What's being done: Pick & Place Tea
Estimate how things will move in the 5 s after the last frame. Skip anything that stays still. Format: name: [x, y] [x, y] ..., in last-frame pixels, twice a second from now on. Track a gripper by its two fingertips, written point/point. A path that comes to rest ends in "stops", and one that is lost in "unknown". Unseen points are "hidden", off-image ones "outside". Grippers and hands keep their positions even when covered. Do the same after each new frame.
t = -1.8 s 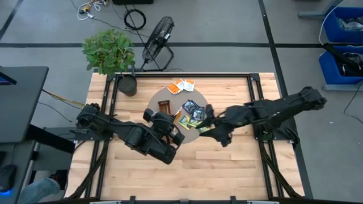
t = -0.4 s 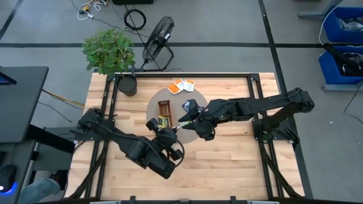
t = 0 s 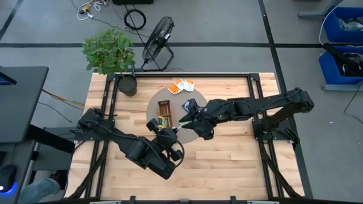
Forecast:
robot's left gripper: [178, 128]/[178, 129] [177, 132]/[177, 132] [177, 131]/[177, 132] [177, 133]/[178, 134] [177, 134]/[180, 139] [183, 124]/[186, 132] [184, 123]/[188, 132] [183, 124]/[186, 132] [183, 126]/[185, 130] [183, 127]/[183, 127] [173, 124]/[173, 124]
robot's right gripper: [182, 126]/[179, 121] [183, 125]/[180, 121] [182, 126]/[182, 125] [183, 125]/[183, 125] [187, 124]/[187, 124] [188, 124]/[188, 124] [187, 124]/[187, 124] [186, 124]/[186, 124] [186, 124]/[186, 124] [187, 124]/[186, 123] [202, 121]/[201, 118]

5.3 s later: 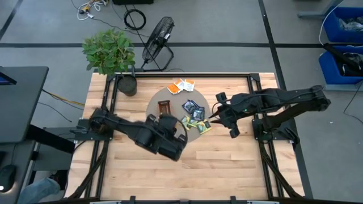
robot's left gripper: [174, 125]/[175, 125] [178, 131]/[178, 131] [178, 131]/[178, 131] [178, 130]/[178, 130] [177, 129]/[177, 129] [149, 116]/[149, 116] [162, 126]/[162, 126] [168, 127]/[168, 127] [169, 132]/[169, 132] [174, 132]/[175, 132] [174, 131]/[177, 132]
robot's right gripper: [211, 122]/[210, 118] [216, 127]/[215, 124] [217, 131]/[215, 128] stops

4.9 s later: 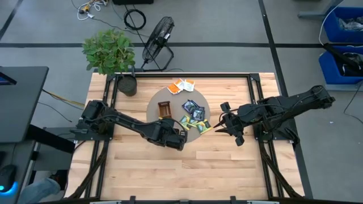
robot's left gripper: [174, 131]/[177, 131] [177, 128]/[180, 130] [172, 121]/[175, 124] [170, 121]/[172, 124] [170, 124]/[172, 127] stops
robot's right gripper: [215, 131]/[214, 128] [215, 131]/[214, 127] [210, 130]/[208, 126] [205, 126]/[205, 117] [210, 129]/[209, 121] [206, 131]/[206, 123] [207, 128]/[207, 127] [208, 124]/[208, 124] [207, 131]/[207, 125] [207, 134]/[206, 124] [208, 133]/[208, 128]

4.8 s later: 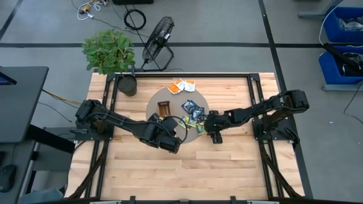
yellow tea packet: [202, 127] [203, 128] [203, 128] [201, 122] [200, 116] [200, 114] [197, 115] [195, 118] [194, 139] stops
robot's left gripper: [171, 125]/[174, 127] [171, 125]/[174, 128] [171, 125]/[174, 128] [172, 125]/[175, 128] [185, 118]/[187, 121] [194, 110]/[196, 112] [196, 106]/[198, 107] [193, 109]/[195, 110] [191, 110]/[193, 111] [187, 122]/[188, 124] [174, 116]/[176, 119]
robot's right gripper: [208, 134]/[208, 126] [208, 131]/[208, 131] [209, 131]/[209, 131] [205, 125]/[205, 125] [205, 118]/[205, 118] [205, 118]/[205, 118] [204, 120]/[204, 120] [202, 117]/[202, 117] [203, 118]/[203, 118] [208, 137]/[207, 132] [205, 131]/[203, 123]

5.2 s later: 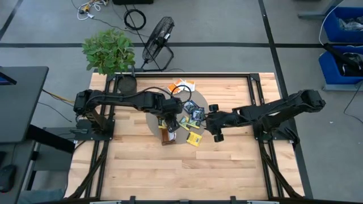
robot's left gripper: [173, 115]/[175, 118] [176, 116]/[178, 119] [179, 125]/[182, 127] [184, 121]/[186, 124] [183, 120]/[185, 122] [190, 137]/[192, 139] [196, 134]/[198, 136] [176, 113]/[178, 115] [166, 108]/[168, 109] stops
robot's right gripper: [204, 129]/[203, 121] [205, 133]/[205, 125] [209, 140]/[208, 132] [208, 134]/[207, 127] [211, 136]/[211, 129] [216, 141]/[217, 135] [216, 142]/[216, 135] [204, 146]/[204, 136] [198, 143]/[200, 131] [195, 146]/[198, 134] [196, 147]/[200, 136]

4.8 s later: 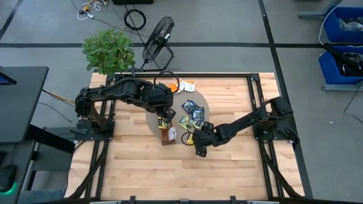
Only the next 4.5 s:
yellow tea packet: [194, 139] hidden hidden [202, 127] [203, 125] [203, 124] [202, 124] [202, 124] [194, 116] [175, 110]
robot's left gripper: [163, 107]/[166, 109] [164, 107]/[166, 109] [164, 107]/[166, 109] [167, 108]/[169, 110] [191, 112]/[192, 115] [196, 117]/[198, 123] [199, 119]/[201, 125] [201, 121]/[201, 122] [194, 115]/[194, 115] [171, 108]/[171, 108]
robot's right gripper: [196, 146]/[199, 134] [197, 145]/[200, 137] [201, 141]/[201, 140] [203, 133]/[203, 132] [203, 130]/[203, 129] [200, 129]/[200, 128] [200, 129]/[200, 128] [200, 129]/[200, 128] [201, 134]/[201, 127] [204, 127]/[205, 122]

